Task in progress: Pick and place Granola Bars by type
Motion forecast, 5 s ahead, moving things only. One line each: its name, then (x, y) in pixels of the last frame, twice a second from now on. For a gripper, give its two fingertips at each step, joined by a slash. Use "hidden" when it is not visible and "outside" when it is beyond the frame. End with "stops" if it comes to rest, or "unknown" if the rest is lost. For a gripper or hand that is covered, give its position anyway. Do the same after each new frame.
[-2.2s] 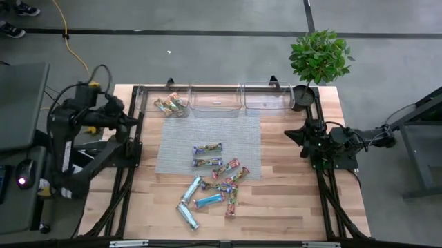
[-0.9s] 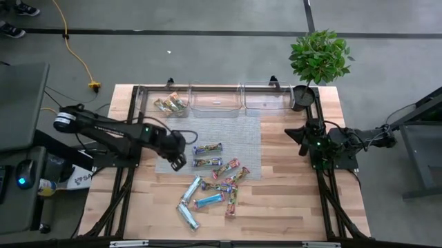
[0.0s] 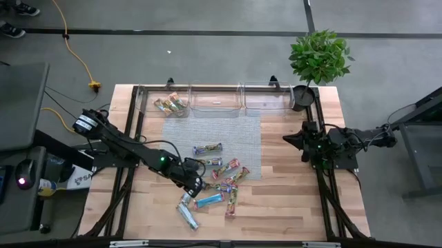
silver granola bar: (191, 189) (191, 189) (191, 189) (192, 186) (194, 183) (186, 157) (175, 126) (164, 94) (165, 97) stops
robot's left gripper: (194, 186)/(196, 187) (187, 182)/(194, 187) (188, 184)/(195, 190) (188, 186)/(194, 190) (194, 184)/(196, 186) (175, 140)/(178, 141) (151, 88)/(154, 89) (158, 90)/(161, 92) (163, 94)/(167, 97) (167, 90)/(173, 94) (178, 133)/(178, 140)

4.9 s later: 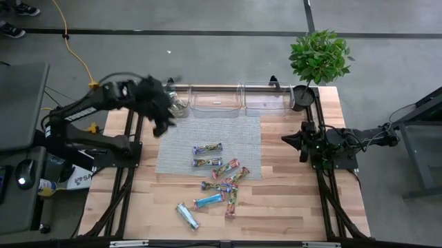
silver granola bar: (187, 216) (187, 216) (187, 216) (187, 216) (187, 216) (187, 216) (187, 216) (186, 217) (186, 217) (196, 187) (209, 164)
robot's left gripper: (174, 118)/(175, 124) (182, 179)/(179, 187) (190, 208)/(185, 215) (192, 214)/(187, 221) (194, 210)/(185, 222) (189, 209)/(179, 220) (192, 209)/(183, 219) (190, 212)/(183, 219) (189, 212)/(185, 217) (193, 181)/(192, 186) (205, 161)/(206, 166)

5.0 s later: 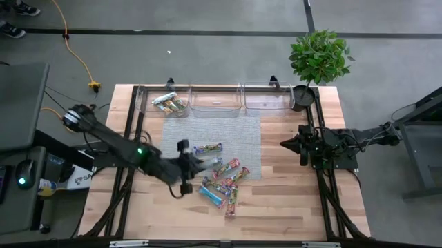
silver granola bar: (209, 164) (189, 133) (169, 102) stops
robot's left gripper: (205, 161)/(206, 166) (186, 123)/(186, 127) (169, 100)/(171, 102) (163, 95)/(166, 95) (161, 92)/(166, 92) (175, 87)/(179, 88) (186, 106)/(185, 108) (185, 113)/(184, 115) (178, 126)/(175, 129) (173, 117)/(173, 122) (176, 126)/(175, 132)
robot's right gripper: (280, 145)/(280, 145) (280, 146)/(280, 146) (280, 145)/(280, 145) (280, 144)/(280, 144) (280, 142)/(280, 142) (280, 137)/(280, 137) (270, 132)/(270, 132) (244, 150)/(244, 148) (234, 165)/(233, 156) (231, 171)/(229, 162) (229, 173)/(227, 164)

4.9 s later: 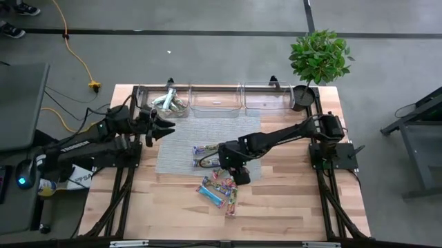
pink granola bar: (226, 168) (226, 168) (226, 167) (224, 160) (220, 141) (218, 125) (220, 114) (223, 104) (224, 102) (223, 107) (219, 110)
robot's left gripper: (175, 124)/(175, 129) (176, 129)/(176, 134) (176, 129)/(176, 134) (176, 130)/(176, 135) (176, 130)/(176, 135) (176, 128)/(176, 133) (176, 129)/(176, 134) (177, 133)/(177, 138) (176, 139)/(175, 143) (176, 142)/(174, 148) (176, 139)/(175, 147)
robot's right gripper: (230, 174)/(228, 166) (228, 174)/(226, 165) (226, 171)/(224, 162) (226, 165)/(225, 160) (221, 161)/(221, 158) (214, 116)/(216, 113) (221, 95)/(222, 93) (219, 100)/(220, 98) (222, 102)/(224, 100) (220, 104)/(223, 100) (217, 122)/(217, 113)

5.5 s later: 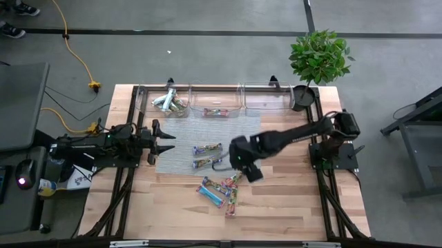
pink and blue granola bar: (236, 177) (235, 177) (234, 177) (226, 169) (207, 143) (216, 92) (220, 99) (222, 102) (222, 98) stops
robot's right gripper: (240, 169)/(236, 159) (241, 182)/(236, 172) (241, 183)/(237, 175) (236, 172)/(235, 167) (214, 146)/(214, 143) (218, 98)/(219, 95) (221, 101)/(222, 99) (219, 106)/(221, 100) (216, 144)/(213, 135) (223, 180)/(221, 170) (227, 192)/(234, 188)

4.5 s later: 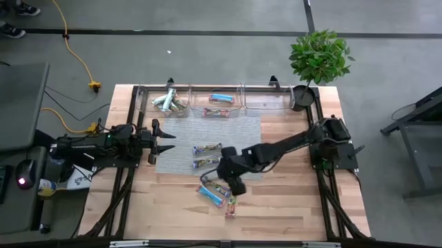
pink granola bar: (231, 201) (231, 201) (232, 199) (233, 198) (232, 196) (232, 195) (232, 194) (228, 193) (220, 164) (223, 110) (227, 92)
robot's right gripper: (223, 180)/(221, 170) (227, 192)/(234, 188) (230, 203)/(238, 198) (228, 203)/(237, 198) (231, 197)/(239, 194) (230, 198)/(235, 196) (232, 195)/(234, 194) (230, 195)/(230, 195) (219, 168)/(219, 168) (219, 111)/(219, 111) (227, 92)/(227, 92)

